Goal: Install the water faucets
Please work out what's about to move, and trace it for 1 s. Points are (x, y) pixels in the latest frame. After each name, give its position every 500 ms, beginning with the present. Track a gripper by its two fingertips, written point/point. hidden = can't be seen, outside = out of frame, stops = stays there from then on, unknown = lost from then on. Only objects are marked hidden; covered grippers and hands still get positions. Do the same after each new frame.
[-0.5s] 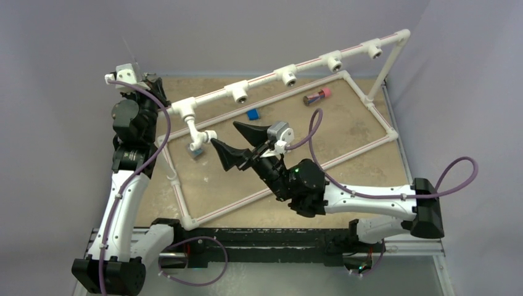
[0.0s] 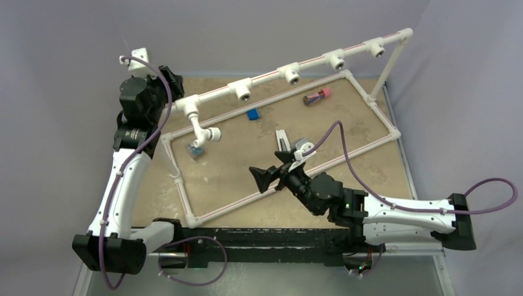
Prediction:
robot's left gripper: (167, 79)/(178, 76) (165, 56)/(179, 56) (180, 115)/(191, 127)
robot's right gripper: (250, 168)/(273, 154) (264, 181)/(287, 176) (283, 166)/(308, 168)

